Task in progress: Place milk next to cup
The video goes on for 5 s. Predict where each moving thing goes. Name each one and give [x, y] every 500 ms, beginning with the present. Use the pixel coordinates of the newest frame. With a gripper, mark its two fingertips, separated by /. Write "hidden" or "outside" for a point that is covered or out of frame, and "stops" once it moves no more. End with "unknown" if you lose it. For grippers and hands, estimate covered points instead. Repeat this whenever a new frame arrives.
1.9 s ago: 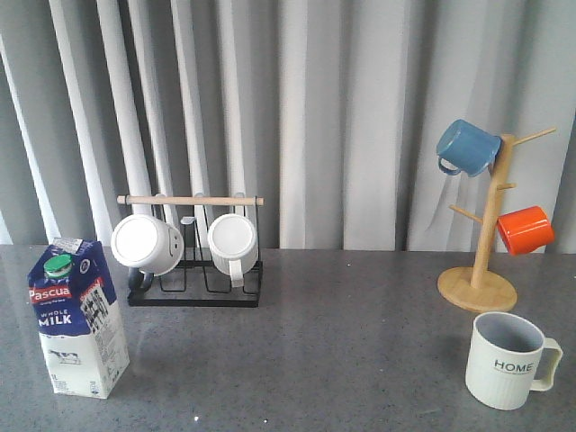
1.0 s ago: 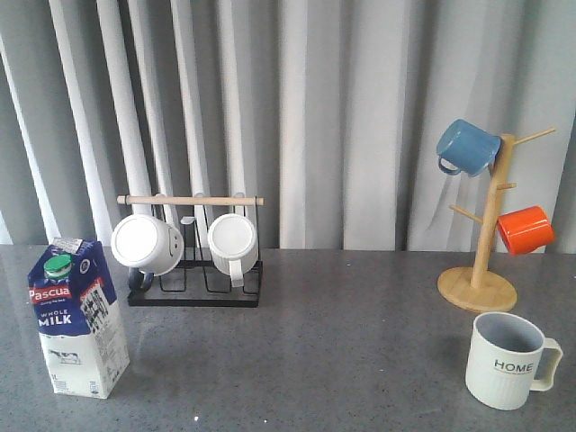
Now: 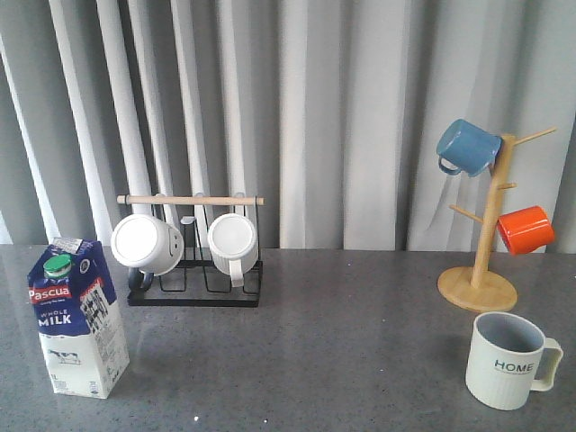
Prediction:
white HOME mug: [508, 361] [508, 361] [508, 361] [508, 361] [508, 361] [508, 361] [508, 361] [506, 360] [474, 349] [357, 325] [327, 349]
robot's left gripper: outside [3, 270]/[5, 270] outside/[26, 225] stops
robot's right gripper: outside outside outside outside outside outside [563, 379]/outside [546, 365]/outside [499, 341]/[502, 342] [383, 321]/[385, 321] [355, 344]/[364, 344]

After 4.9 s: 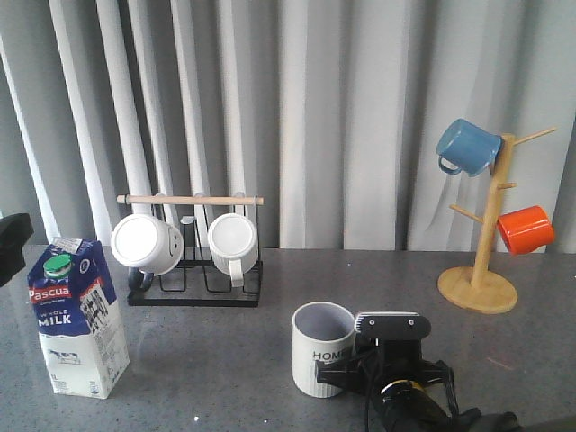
blue and white milk carton: [79, 319] [79, 319] [79, 319] [79, 319] [79, 319] [79, 319] [79, 319] [80, 319] [81, 319] [83, 320] [112, 319]
robot's left gripper: outside/[25, 225] outside/[25, 225] outside/[25, 225] outside/[25, 225] outside/[25, 225] outside/[37, 198] [45, 246]/[92, 246] [59, 270]/[102, 270] [69, 274]/[96, 274] [69, 274]/[96, 274] [118, 251]/[146, 252]
robot's right gripper: [358, 342]/[364, 342] [363, 357]/[387, 354] [454, 246]/[484, 239] [514, 223]/[514, 223] stops

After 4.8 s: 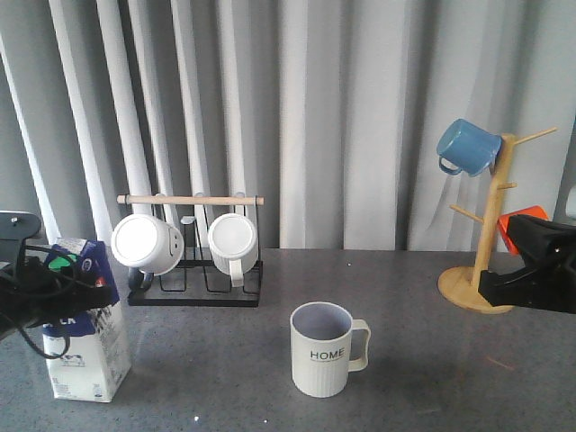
blue and white milk carton: [84, 320] [147, 317] [211, 314] [250, 312] [251, 313] [256, 315] [258, 317] [256, 320] stops
robot's left gripper: [80, 273]/[106, 274] [161, 261]/[190, 260] [239, 266]/[267, 266] [242, 274]/[270, 275] [243, 273]/[271, 274] [251, 276]/[278, 277] [250, 276]/[278, 277] [240, 277]/[280, 277] [237, 271]/[278, 270] [204, 183]/[245, 181] [158, 124]/[163, 123]

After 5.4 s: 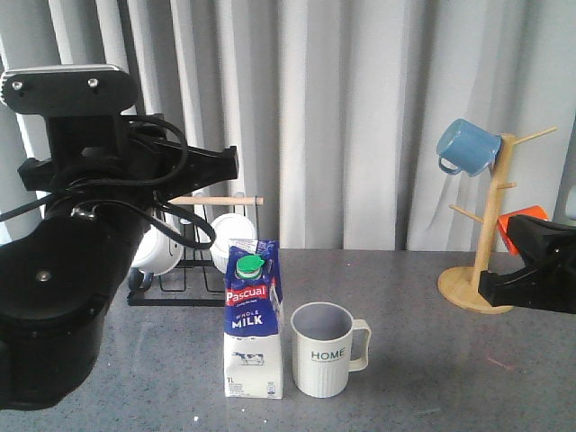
robot's left gripper: [161, 124]/[161, 124] [161, 124]/[161, 124] [227, 137]/[227, 137] [252, 274]/[253, 274] [17, 396]/[17, 396] outside outside outside outside stops
robot's right gripper: [513, 226]/[513, 226] [513, 226]/[513, 226] [513, 226]/[513, 226] [513, 226]/[513, 226] [513, 226]/[513, 226] [513, 226]/[513, 226] [513, 226]/[513, 226] [513, 226]/[513, 226] [513, 226]/[513, 226] [513, 226]/[513, 226] [557, 237]/[557, 237]

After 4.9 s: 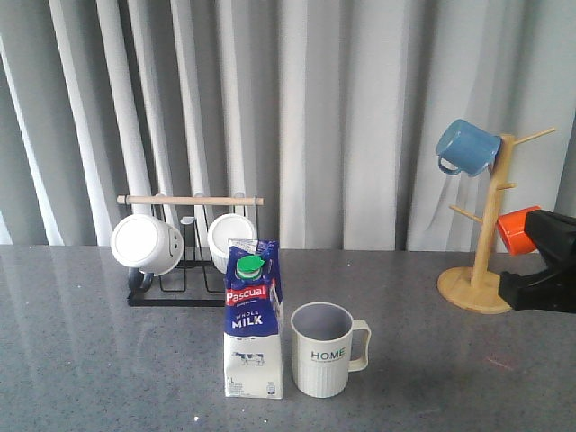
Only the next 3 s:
robot's right gripper: [535, 222]/[535, 222] outside outside outside stops

